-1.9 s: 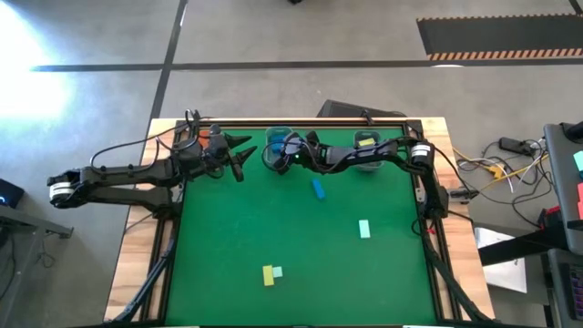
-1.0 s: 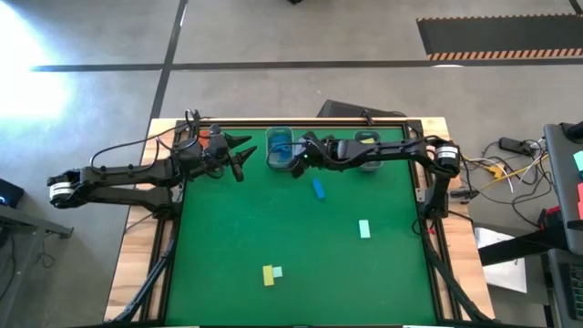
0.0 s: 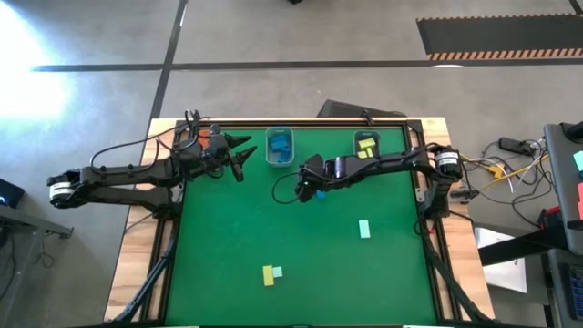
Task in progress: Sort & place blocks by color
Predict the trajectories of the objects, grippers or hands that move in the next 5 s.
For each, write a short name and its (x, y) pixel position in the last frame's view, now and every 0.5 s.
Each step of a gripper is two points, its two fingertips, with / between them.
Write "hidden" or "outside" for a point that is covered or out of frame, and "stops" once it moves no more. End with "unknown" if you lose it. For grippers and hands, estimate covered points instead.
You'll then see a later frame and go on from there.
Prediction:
blue block: (318, 189) (318, 189) hidden hidden hidden hidden (305, 184) (301, 186) stops
robot's left gripper: (252, 138)/(257, 146) (252, 138)/(257, 146) (252, 138)/(257, 146) (252, 138)/(257, 146) (252, 137)/(257, 145) (252, 137)/(257, 145) (256, 145)/(260, 153) (265, 160)/(266, 170) (283, 171)/(284, 181) (292, 174)/(292, 190) (305, 180)/(305, 197)
robot's right gripper: (308, 185)/(319, 178) (315, 190)/(326, 184) (317, 194)/(329, 188) (317, 196)/(327, 191) (320, 194)/(323, 192) (318, 189)/(321, 186) (309, 191)/(311, 187) (303, 191)/(303, 187) stops

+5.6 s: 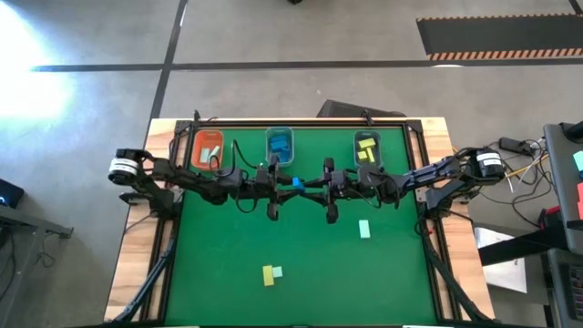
blue block: (299, 185) (298, 181) (293, 168) (285, 149) (283, 146) (282, 146) (282, 146) (281, 145) (281, 144) hidden hidden
robot's left gripper: (304, 182)/(304, 188) (304, 179)/(304, 185) (299, 164)/(301, 169) (278, 138)/(280, 143) (278, 135)/(278, 140) (280, 140)/(280, 144) (284, 140)/(283, 145) (283, 138)/(283, 146) (283, 133)/(284, 141) (289, 155)/(291, 165) (285, 168)/(286, 178)
robot's right gripper: (301, 193)/(301, 187) (302, 196)/(302, 184) (322, 181)/(325, 169) (329, 181)/(331, 168) (329, 181)/(331, 168) (329, 182)/(332, 169) (329, 182)/(332, 169) (329, 182)/(332, 169) (329, 182)/(332, 169) (330, 182)/(333, 170) (327, 190)/(331, 181)

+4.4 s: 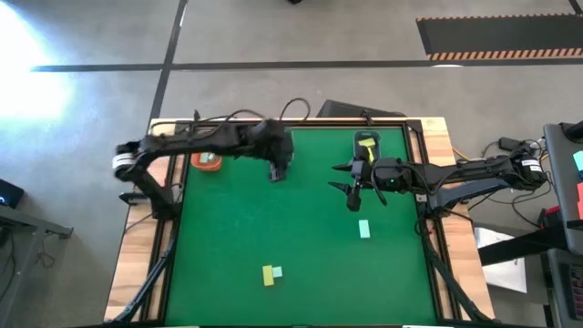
long mint green block: (364, 229) (364, 229) (364, 229) hidden hidden hidden hidden (312, 204) (301, 204) (296, 201) (295, 200)
robot's left gripper: (289, 149)/(291, 159) (286, 169)/(288, 179) (282, 165)/(284, 175) (282, 164)/(284, 175) (282, 164)/(284, 175) (282, 164)/(284, 175) (282, 164)/(284, 175) (286, 174)/(288, 185) (292, 194)/(291, 205) (295, 194)/(292, 210) (300, 191)/(298, 209)
robot's right gripper: (329, 182)/(332, 169) (328, 186)/(332, 175) (336, 220)/(343, 212) (361, 226)/(372, 220) (360, 233)/(371, 227) (362, 235)/(373, 229) (363, 233)/(368, 229) (324, 211)/(327, 206) (300, 212)/(301, 204) (297, 207)/(298, 200) (297, 206)/(298, 199)

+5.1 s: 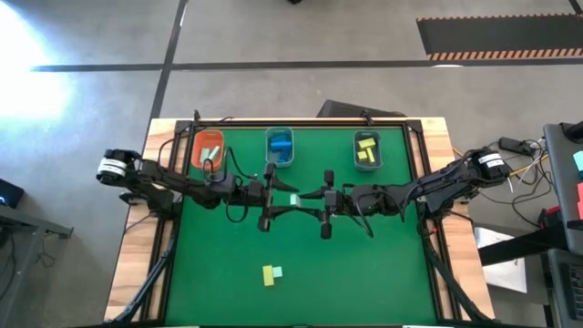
long mint green block: (295, 200) hidden hidden hidden hidden hidden hidden (210, 146) stops
yellow block: (268, 275) (268, 275) (268, 275) (268, 275) (268, 275) (268, 275) (268, 275) (268, 275) (268, 275) (267, 274) (265, 263)
robot's left gripper: (300, 192)/(298, 207) (299, 195)/(299, 204) (275, 155)/(279, 161) (215, 126)/(221, 128) (210, 125)/(220, 129) (210, 125)/(222, 130) (232, 134)/(242, 142) (260, 187)/(263, 200) (262, 253)/(261, 257) (268, 273)/(268, 273) (263, 257)/(263, 257)
robot's right gripper: (297, 206)/(298, 199) (297, 209)/(298, 195) (310, 197)/(315, 181) (310, 199)/(314, 184) (309, 199)/(314, 184) (310, 199)/(314, 184) (310, 200)/(315, 185) (313, 208)/(316, 195) (315, 214)/(317, 200) (316, 218)/(318, 204) (316, 218)/(318, 204)

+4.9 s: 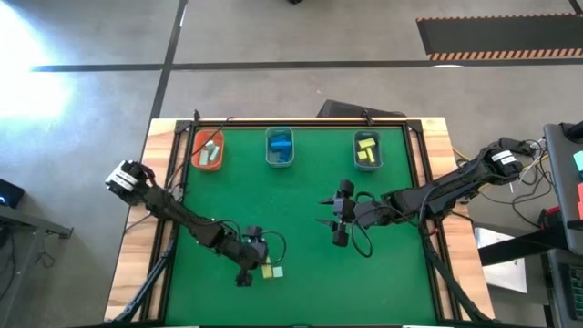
yellow block: (266, 268) (261, 249) (262, 248) (263, 247) (266, 240) (289, 220) (291, 204) (297, 204) (302, 204) (302, 203) hidden
robot's left gripper: (264, 265)/(264, 265) (262, 250)/(261, 251) (261, 238)/(255, 254) (260, 241)/(256, 252) (262, 236)/(260, 242) (285, 216)/(285, 223) (289, 200)/(289, 208) (292, 198)/(293, 206) (300, 200)/(301, 208) (300, 200)/(301, 208) (298, 193)/(301, 211)
robot's right gripper: (316, 218)/(318, 204) (316, 218)/(318, 204) (316, 218)/(319, 204) (317, 218)/(319, 204) (316, 218)/(318, 204) (316, 216)/(318, 201) (317, 214)/(317, 197) (313, 208)/(314, 185) (298, 210)/(298, 189) (298, 206)/(298, 195) (298, 204)/(298, 196)

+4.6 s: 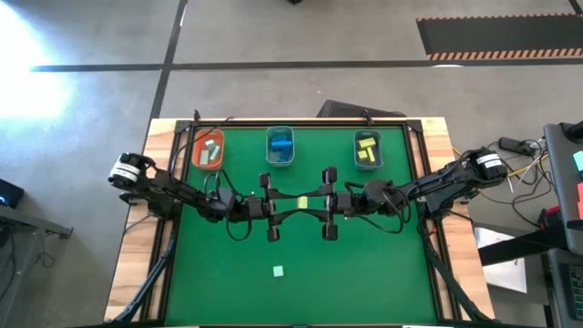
yellow block: (302, 202) hidden hidden hidden (369, 141) hidden hidden (371, 145) (371, 145) hidden (371, 145)
robot's left gripper: (300, 199)/(301, 208) (296, 190)/(299, 207) (272, 167)/(280, 182) (269, 164)/(278, 179) (269, 164)/(278, 180) (270, 165)/(278, 180) (270, 165)/(279, 181) (272, 167)/(279, 183) (278, 211)/(277, 227) (276, 244)/(274, 259) (281, 265)/(280, 279)
robot's right gripper: (298, 205)/(298, 196) (299, 200)/(299, 192) (323, 151)/(327, 146) (348, 132)/(353, 128) (355, 134)/(359, 129) (366, 140)/(366, 134) (366, 147)/(366, 142) (365, 146)/(366, 135) (350, 149)/(355, 139) (331, 164)/(335, 152) (326, 189)/(329, 175)

